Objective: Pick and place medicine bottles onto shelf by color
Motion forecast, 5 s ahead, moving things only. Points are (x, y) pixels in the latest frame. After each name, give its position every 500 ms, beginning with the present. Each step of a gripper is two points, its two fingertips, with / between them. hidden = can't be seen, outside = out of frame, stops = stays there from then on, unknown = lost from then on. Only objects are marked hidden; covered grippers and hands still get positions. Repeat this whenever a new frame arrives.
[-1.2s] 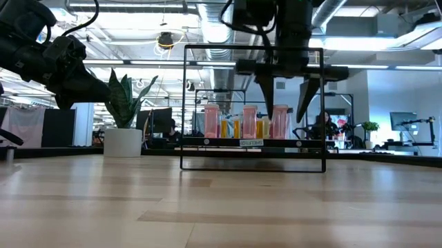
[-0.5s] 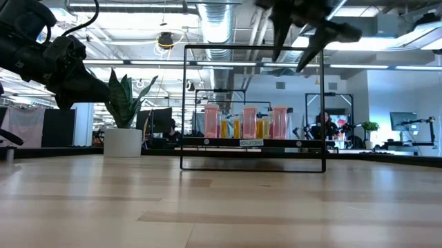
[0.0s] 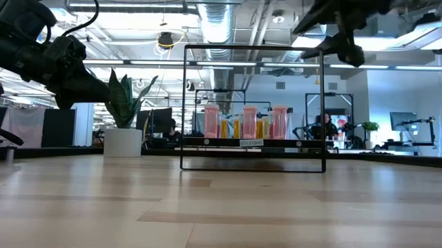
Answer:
robot's left gripper: (108, 100)/(109, 94) (108, 100)/(109, 94) (108, 100)/(109, 94) (108, 100)/(109, 94) (108, 100)/(109, 94) (108, 100)/(109, 94) (108, 100)/(109, 94) (108, 100)/(109, 94) (110, 96)/(111, 90) (120, 63)/(120, 55) (122, 69)/(121, 60)
robot's right gripper: (290, 34)/(300, 58) (314, 17)/(303, 41) (336, 29)/(320, 48) (332, 41)/(320, 58) (318, 56)/(315, 70) (318, 70)/(316, 84) (328, 113)/(328, 124) (337, 129)/(337, 138) stops

